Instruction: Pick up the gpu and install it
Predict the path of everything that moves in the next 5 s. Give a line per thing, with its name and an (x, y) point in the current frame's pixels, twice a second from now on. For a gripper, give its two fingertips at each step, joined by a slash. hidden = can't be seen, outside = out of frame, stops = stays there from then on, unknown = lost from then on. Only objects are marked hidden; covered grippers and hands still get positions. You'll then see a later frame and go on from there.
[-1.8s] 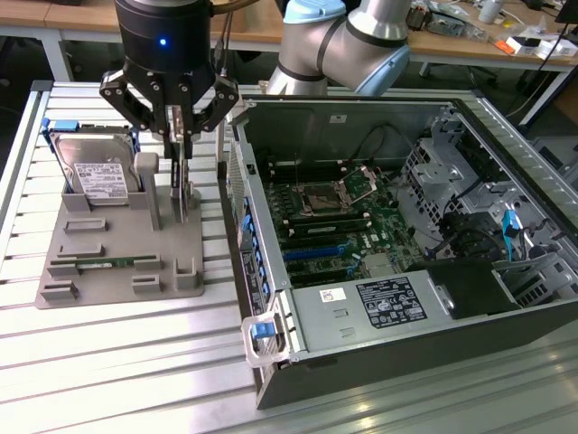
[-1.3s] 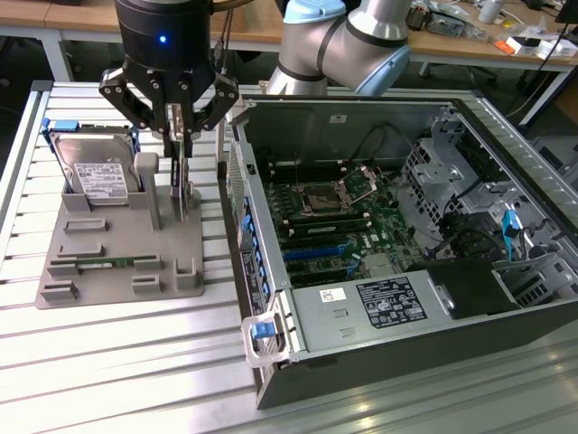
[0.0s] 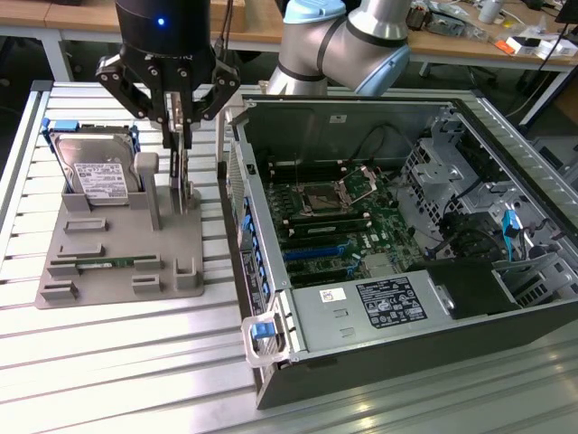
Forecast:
graphics card: (179, 164) (179, 162) (178, 160) (178, 158) (178, 157) (178, 155) (178, 154) (178, 153) stops
gripper: (186, 144)/(172, 144) (186, 142)/(172, 142) (186, 139)/(171, 139) (186, 138)/(171, 137) (186, 136)/(171, 136) (186, 135)/(171, 135) (186, 133)/(171, 133) (186, 132)/(171, 132) stops

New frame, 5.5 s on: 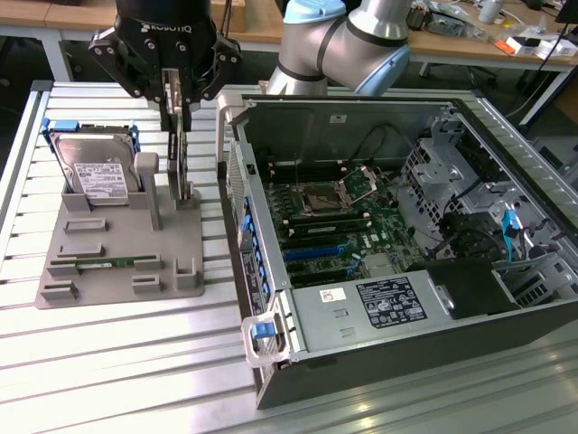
graphics card: (177, 147) (176, 145) (176, 142) (176, 139) (176, 136) (176, 134) (175, 132) (175, 130) (175, 128) (175, 124) (174, 122)
gripper: (186, 127)/(170, 126) (185, 125)/(170, 124) (185, 121)/(170, 120) (185, 117)/(169, 116) (185, 114)/(169, 114) (185, 112)/(169, 112) (185, 110)/(169, 109) (184, 108)/(168, 107) (184, 105)/(168, 105) (184, 102)/(168, 102) (184, 100)/(168, 99)

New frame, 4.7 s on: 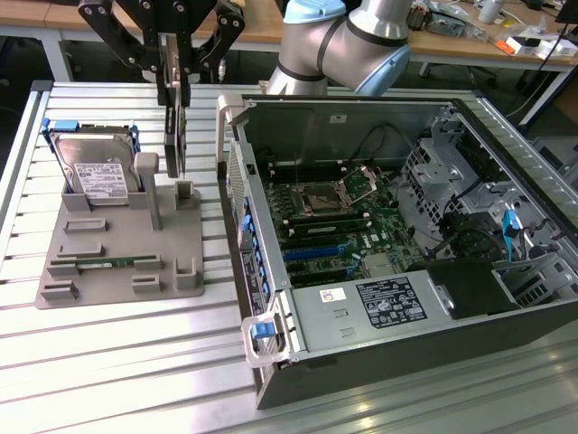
graphics card: (174, 123) (174, 121) (174, 120) (174, 118) (174, 117) (173, 116) (173, 115) (173, 113) stops
gripper: (184, 101)/(168, 101) (184, 99)/(168, 98) (184, 97)/(167, 96) (184, 95)/(167, 95) (184, 94)/(167, 93) (184, 92)/(167, 92) (184, 92)/(167, 91) (183, 90)/(167, 89) stops

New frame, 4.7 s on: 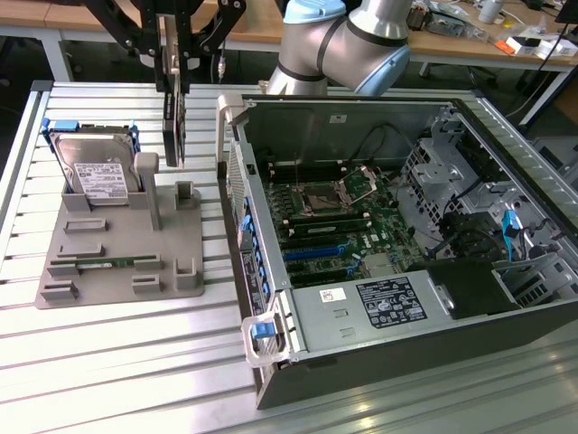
graphics card: (173, 110) (173, 109) (173, 107) (172, 105) (172, 104) (172, 102) (172, 101) (172, 99) (178, 98) (184, 98) (191, 97)
gripper: (183, 87)/(166, 87) (183, 84)/(166, 83) (183, 82)/(166, 82) (183, 82)/(166, 81) (183, 81)/(166, 80) (183, 79)/(166, 78) (183, 77)/(165, 76) (183, 75)/(165, 74) (183, 73)/(165, 73) (187, 73)/(170, 73) (199, 74)/(182, 73)

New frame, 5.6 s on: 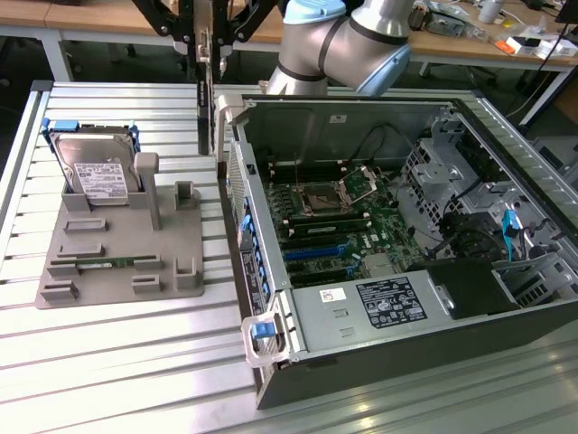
graphics card: (205, 98) (213, 98) (221, 98) (230, 98) (239, 98) (246, 99) (252, 100) (257, 101) (262, 102) (266, 102) (271, 102)
gripper: (212, 76)/(196, 75) (221, 76)/(204, 75) (227, 76)/(211, 76) (238, 77)/(222, 76) (248, 77)/(232, 77) (254, 78)/(238, 77) (258, 78)/(243, 77) (264, 78)/(249, 78) (270, 79)/(255, 78) (275, 79)/(260, 78) (278, 79)/(263, 78)

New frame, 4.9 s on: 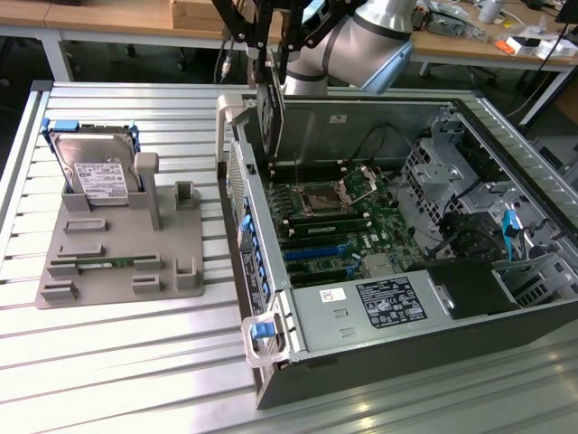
graphics card: (270, 102) (273, 102) (277, 102) (281, 102) (285, 102) (291, 103) (296, 104) (301, 104) (305, 105) (309, 105) (312, 105)
gripper: (277, 79)/(262, 78) (280, 79)/(265, 78) (284, 79)/(269, 78) (288, 79)/(273, 79) (293, 80)/(278, 79) (299, 80)/(284, 79) (304, 80)/(289, 80) (309, 81)/(294, 80) (313, 81)/(299, 80) (317, 81)/(302, 80) (319, 81)/(305, 80)

